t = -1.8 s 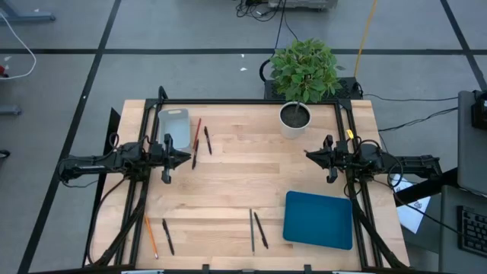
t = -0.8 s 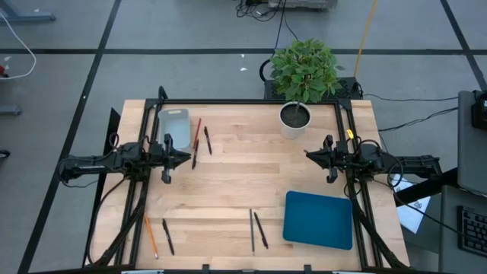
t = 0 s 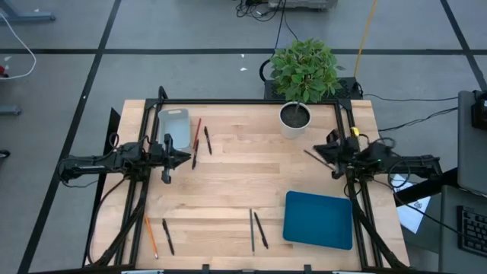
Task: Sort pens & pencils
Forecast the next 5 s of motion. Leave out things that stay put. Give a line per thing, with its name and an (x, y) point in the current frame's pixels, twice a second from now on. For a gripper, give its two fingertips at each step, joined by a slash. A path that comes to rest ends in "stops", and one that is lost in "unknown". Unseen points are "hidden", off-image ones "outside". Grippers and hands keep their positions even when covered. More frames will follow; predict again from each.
robot's left gripper: (191, 156)/(191, 158) (191, 156)/(191, 158) (191, 155)/(191, 157) (189, 138)/(189, 138) (216, 153)/(216, 153) (216, 149)/(216, 149) stops
robot's right gripper: (313, 149)/(313, 149) (305, 145)/(305, 145) (297, 153)/(297, 153) (299, 150)/(299, 150) (295, 150)/(295, 148) (306, 155)/(312, 147) (309, 157)/(315, 151) (313, 157)/(319, 150) (307, 157)/(313, 151) (310, 160)/(316, 155) (312, 159)/(313, 159)

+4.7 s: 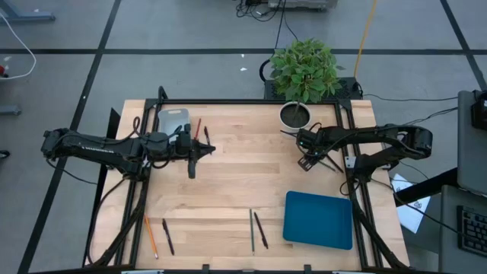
dark grey pencil: (320, 161) (317, 161) (302, 159) (269, 154) (257, 159) (257, 170) (268, 189) (294, 197) (318, 208) (324, 212) (322, 208)
robot's left gripper: (216, 148)/(216, 148) (216, 148)/(216, 149) (216, 148)/(216, 149) (216, 149)/(216, 150) (221, 149)/(221, 150) (221, 155)/(221, 156) stops
robot's right gripper: (311, 160)/(314, 158) (312, 158)/(313, 158) (302, 153)/(302, 153) (266, 149)/(266, 149) (256, 157)/(256, 157) (257, 157)/(257, 157) (268, 190)/(268, 190) (290, 200)/(290, 200) (308, 207)/(308, 207) (315, 212)/(315, 212) (310, 213)/(310, 212)

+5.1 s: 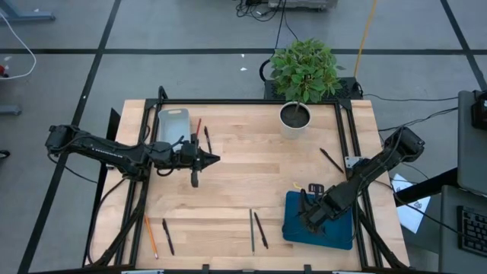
robot's left gripper: (221, 158)/(221, 159) (221, 158)/(221, 159) (221, 158)/(221, 159) (221, 158)/(221, 160) (220, 155)/(220, 156) (221, 155)/(221, 157) (219, 161)/(219, 162) (222, 182)/(221, 188) (245, 202)/(240, 214) (254, 212)/(246, 221) (256, 221)/(246, 227)
robot's right gripper: (310, 213)/(310, 212) (311, 216)/(311, 208) (285, 194)/(284, 185) (280, 163)/(280, 154) (277, 156)/(277, 148) (277, 149)/(278, 141) (271, 171)/(270, 163) (270, 176)/(269, 168) stops

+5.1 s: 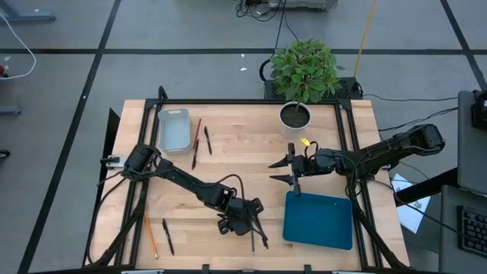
robot's left gripper: (256, 222)/(246, 228) (255, 222)/(246, 228) (256, 225)/(251, 228) (253, 225)/(248, 228) (249, 226)/(245, 228) (243, 228)/(243, 228) (240, 224)/(240, 224) (237, 220)/(231, 227) (236, 216)/(230, 223) (234, 216)/(229, 221) (230, 213)/(229, 213)

